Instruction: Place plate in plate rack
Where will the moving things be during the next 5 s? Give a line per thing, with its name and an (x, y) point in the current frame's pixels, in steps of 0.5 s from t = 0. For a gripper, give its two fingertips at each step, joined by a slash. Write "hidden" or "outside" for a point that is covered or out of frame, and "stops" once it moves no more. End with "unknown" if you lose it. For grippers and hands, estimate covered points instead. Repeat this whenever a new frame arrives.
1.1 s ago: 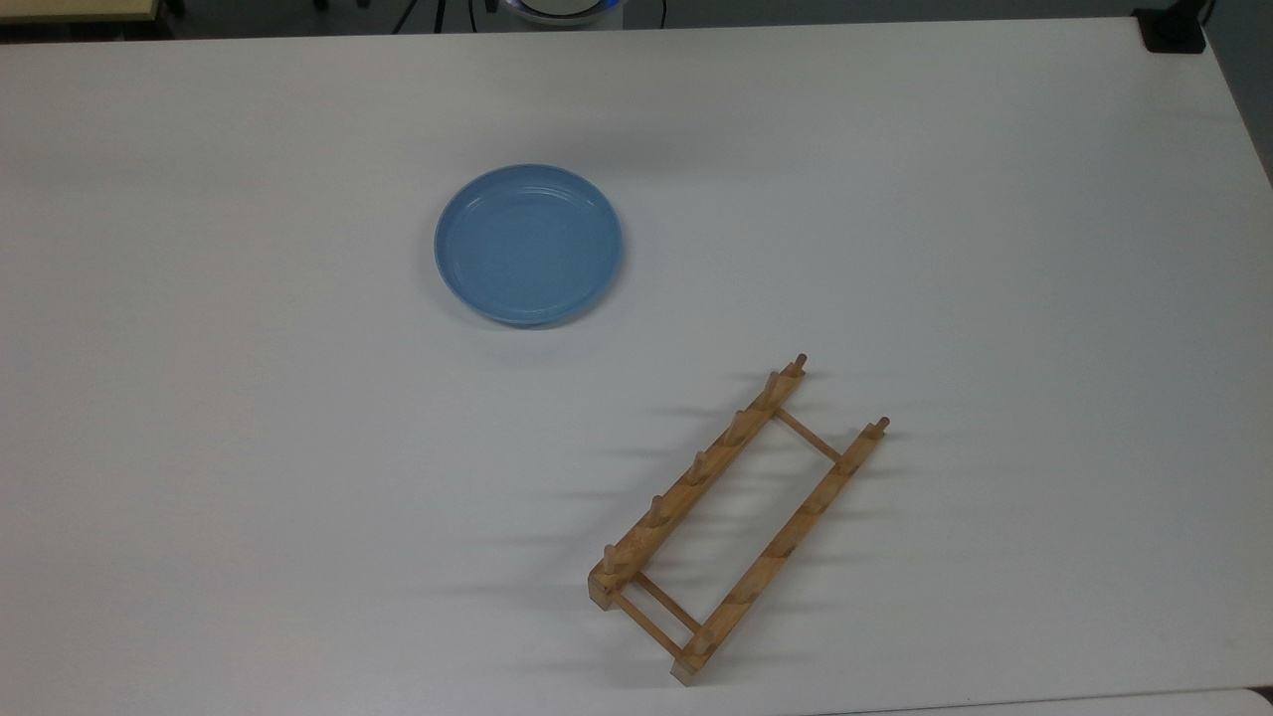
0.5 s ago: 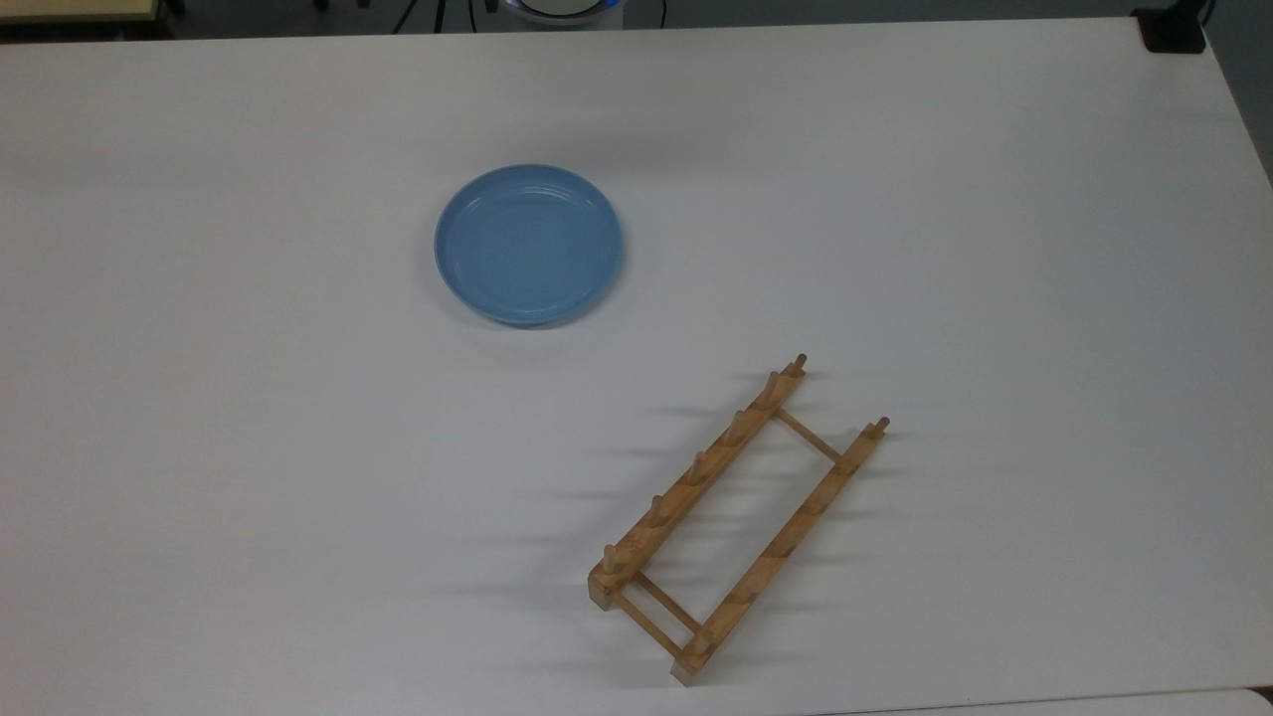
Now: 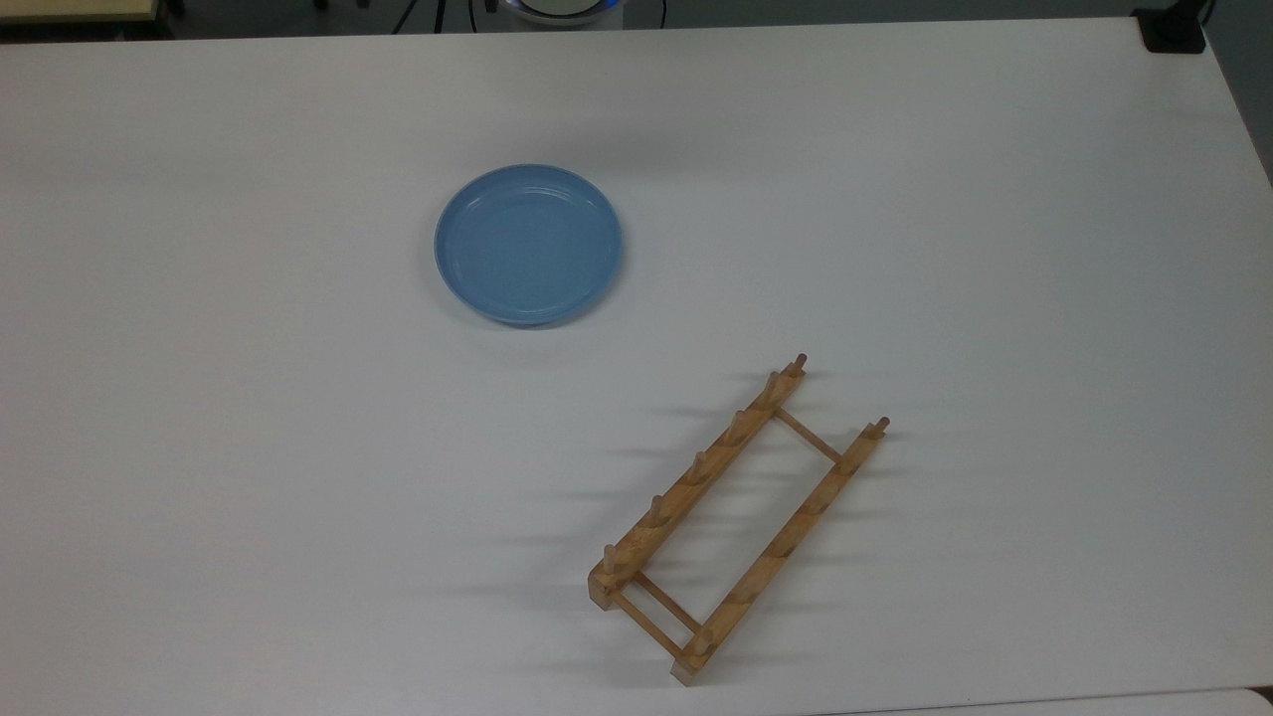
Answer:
blue plate: (527, 245) (527, 245) (527, 245) (527, 245) (527, 245) (527, 245) (527, 259) (530, 290) (563, 225) (637, 268) (775, 332)
gripper: (371, 2)/(486, 7) (372, 4)/(488, 7) (360, 25)/(475, 14) (372, 150)/(473, 141) (395, 245)/(483, 235) (408, 279)/(489, 269) (442, 292)/(461, 291) (428, 289)/(434, 288) (435, 202)/(442, 202) (520, 196)/(526, 198) (688, 250)/(693, 253)

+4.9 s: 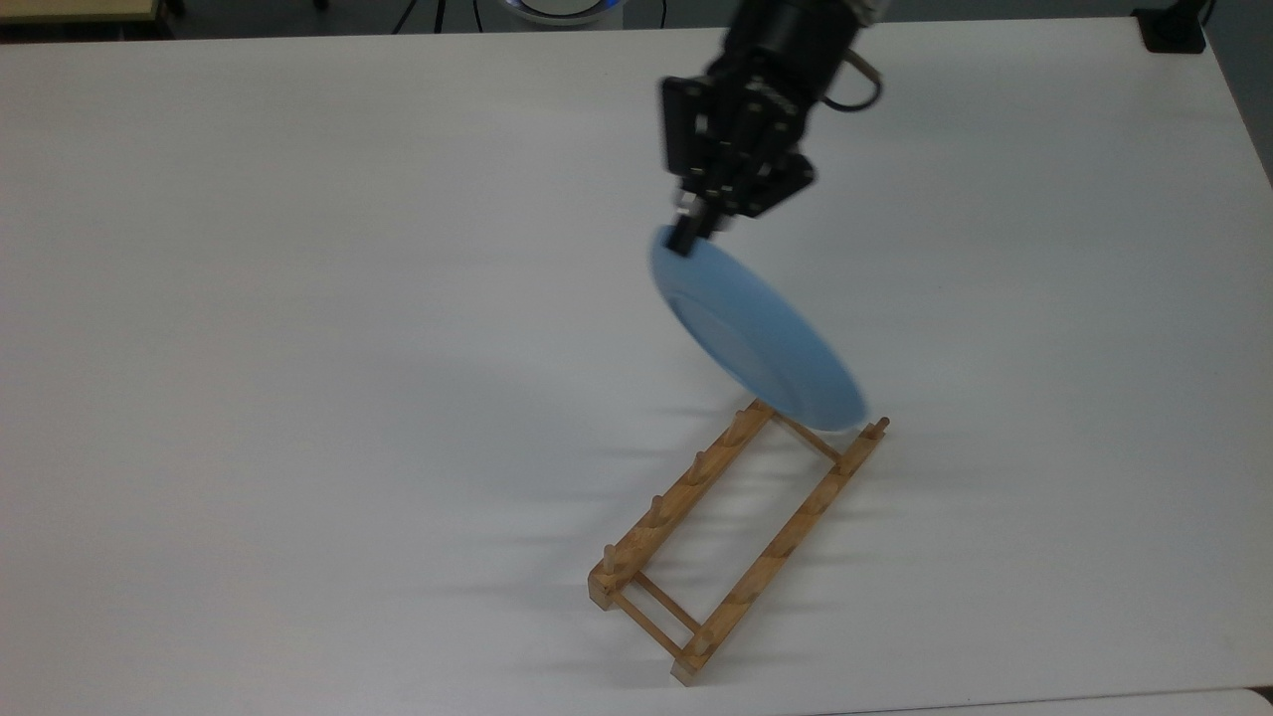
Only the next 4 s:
blue plate: (760, 326) (876, 374) (859, 409) (829, 425) (800, 420) stops
gripper: (665, 245)/(670, 248) (805, 298)/(809, 301) (796, 342)/(800, 345) (777, 370)/(786, 376) (730, 334)/(801, 377) (717, 193)/(834, 243) (636, 36)/(752, 82) outside/(649, 25) (423, 5)/(539, 18)

